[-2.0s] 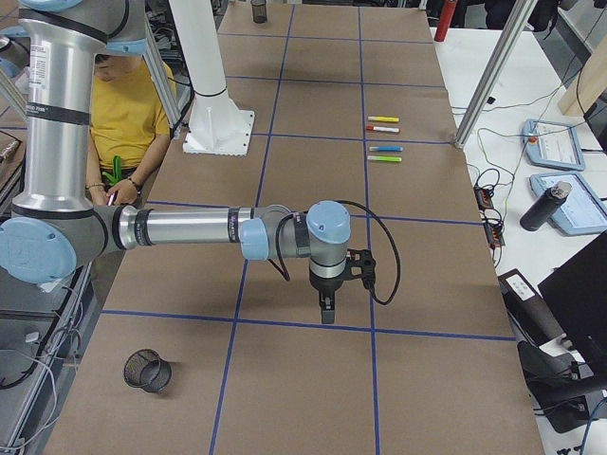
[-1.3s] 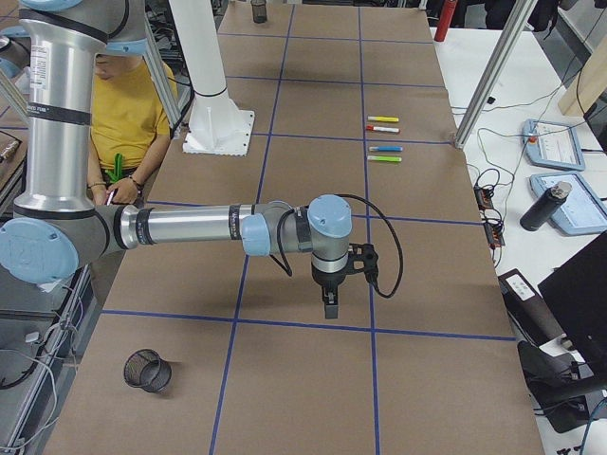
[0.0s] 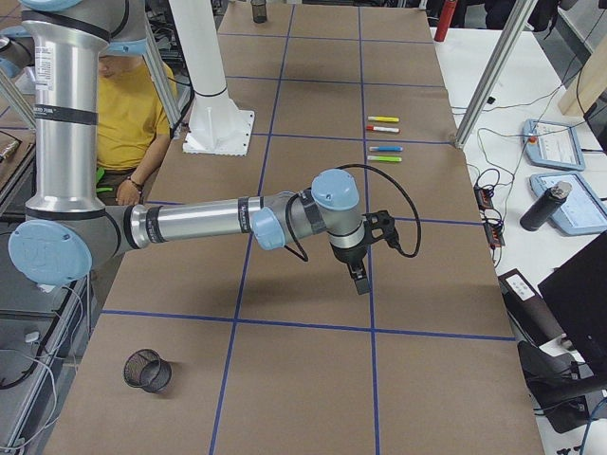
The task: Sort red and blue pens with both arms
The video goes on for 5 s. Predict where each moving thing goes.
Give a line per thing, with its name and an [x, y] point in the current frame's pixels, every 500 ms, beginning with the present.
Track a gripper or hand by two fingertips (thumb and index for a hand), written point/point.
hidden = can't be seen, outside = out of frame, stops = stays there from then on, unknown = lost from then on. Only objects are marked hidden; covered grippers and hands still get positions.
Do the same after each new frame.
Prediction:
reacher stick with green handle: [68, 261] [57, 237] [47, 215] [41, 198] [39, 186] [33, 176] [27, 168] [24, 161] [19, 157] [19, 166] [19, 175]
hand on the left: outside outside outside outside outside outside [55, 183]/[56, 194] [47, 177]/[49, 190] [51, 197]/[50, 207] [48, 201]/[50, 212] [50, 202]/[52, 213]
robot's left gripper: outside outside [379, 7]/[371, 14] [382, 32]/[375, 38] [384, 57]/[378, 62] [384, 85]/[381, 92] [380, 107]/[379, 119] [371, 118]/[370, 131] [370, 121]/[368, 132] stops
robot's right gripper: [353, 261]/[364, 291] [360, 249]/[373, 277] [366, 235]/[381, 260] stops

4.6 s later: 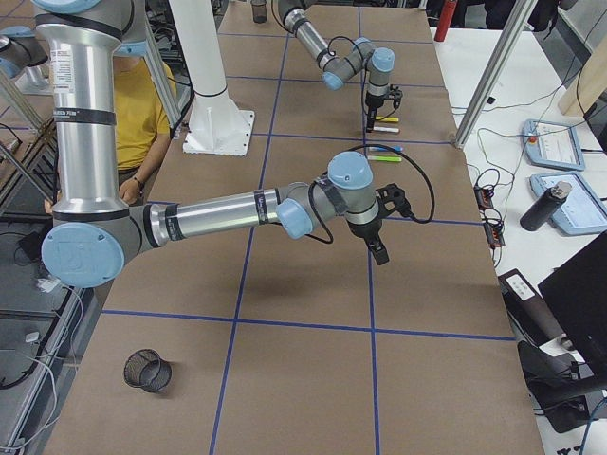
white pen with red cap: [382, 129] [382, 129] [382, 129] [382, 129] [378, 119] [371, 105] [364, 90] [358, 64] [352, 30] hidden hidden
reacher stick with green handle: [19, 169] [19, 176] [19, 184] [19, 190] [19, 193] [19, 193] [19, 194] [19, 190] [19, 182] [19, 186] [19, 191]
robot's left gripper: [369, 122]/[367, 133] [368, 125]/[367, 133] [368, 125]/[366, 133] [368, 126]/[367, 132] [369, 127]/[369, 130] [369, 124]/[368, 126] [356, 101]/[355, 103] [342, 67]/[341, 69] [338, 34]/[337, 35] outside outside

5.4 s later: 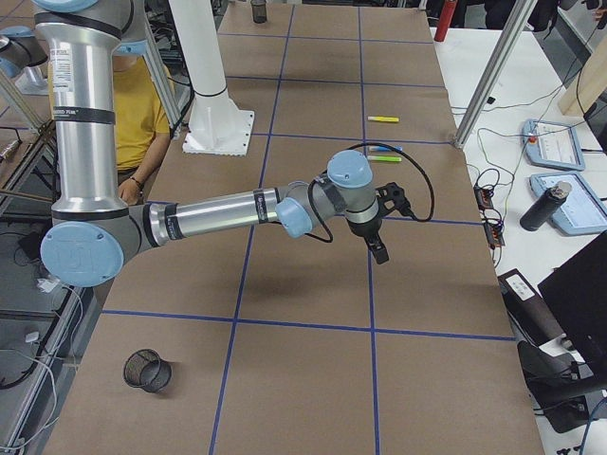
reacher stick with green handle: [19, 195] [19, 200] [23, 215] [37, 250] [51, 285] [56, 293] [57, 295] [58, 295] [57, 294] stops

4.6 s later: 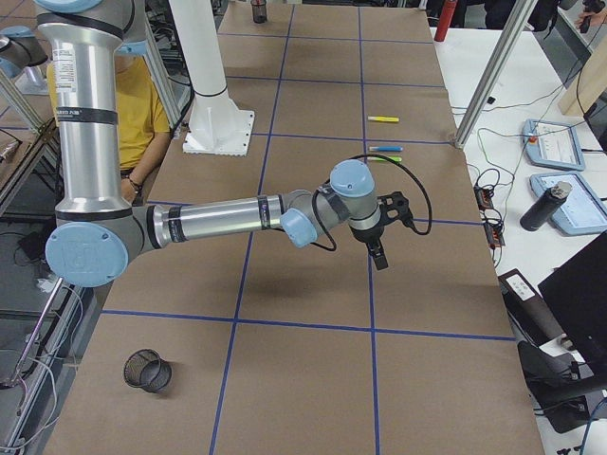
reacher stick with green handle: [55, 292] [54, 291] [59, 289] [75, 287] [92, 285] [90, 284] [83, 283] stops
robot's right gripper: [371, 238]/[382, 266] [371, 236]/[381, 263] [370, 235]/[380, 262] [368, 235]/[378, 262] [371, 216]/[379, 243] [374, 176]/[378, 199] [371, 150]/[372, 170] [368, 127]/[366, 144] [374, 126]/[373, 140] [377, 129]/[377, 143] [373, 133]/[374, 148]

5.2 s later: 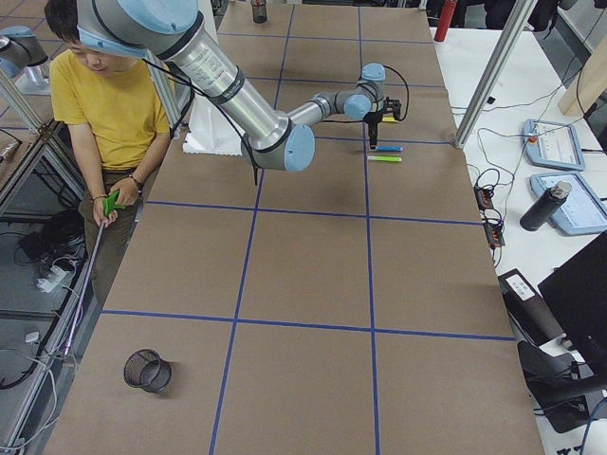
blue pen: [386, 149] [386, 149] [386, 149] [386, 149] [386, 149] [386, 149] [386, 149] [387, 145] [390, 139] [392, 132] [401, 139]
robot's right gripper: [372, 135]/[373, 149] [371, 144]/[372, 153] [372, 146]/[372, 153] [372, 148]/[372, 153] [371, 147]/[371, 152] [370, 148]/[370, 153] [370, 149]/[370, 152] [370, 149]/[370, 152] [373, 138]/[373, 141] [374, 132]/[375, 135] [380, 140]/[381, 143]

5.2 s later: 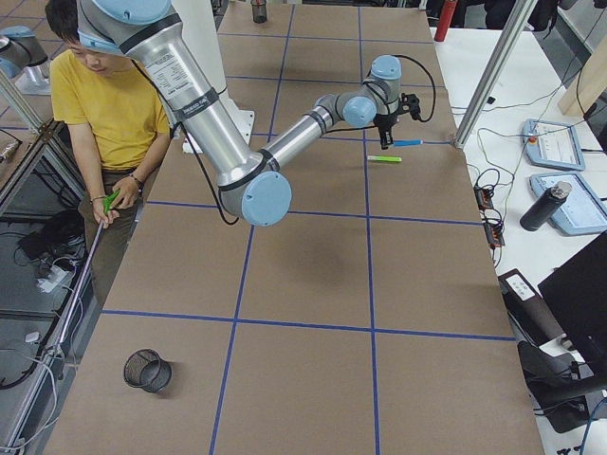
blue pen: [404, 143] [401, 178] [386, 220] [343, 274] [284, 304] [226, 335] [206, 334] [191, 342] [187, 369] [177, 365] [163, 343]
reacher stick with green handle: [81, 282] [82, 282] [83, 282] [83, 283] [83, 283] [83, 284] [82, 285] [79, 285] [68, 279] [64, 276] [64, 274]
hand on the left: [112, 219]/[105, 227] [112, 218]/[107, 227] [111, 214]/[108, 223] [110, 207]/[106, 215] [111, 211]/[107, 218] [112, 215]/[107, 222] [113, 215]/[108, 222] [114, 215]/[109, 223] outside outside outside
hand on the right: [113, 191]/[112, 207] outside outside [115, 190]/[118, 204] [116, 192]/[118, 207] [118, 193]/[118, 211] [119, 194]/[119, 213] [119, 195]/[121, 213] [119, 195]/[123, 210] [119, 193]/[125, 207] [119, 192]/[126, 204]
robot's right gripper: [384, 146]/[385, 149] [384, 174]/[386, 178] [365, 227]/[368, 231] [317, 283]/[319, 289] [254, 312]/[253, 319] [204, 320]/[201, 326] [182, 311]/[179, 316] [173, 321]/[169, 326] [167, 347]/[163, 354] [143, 363]/[137, 371] [141, 325]/[135, 331]

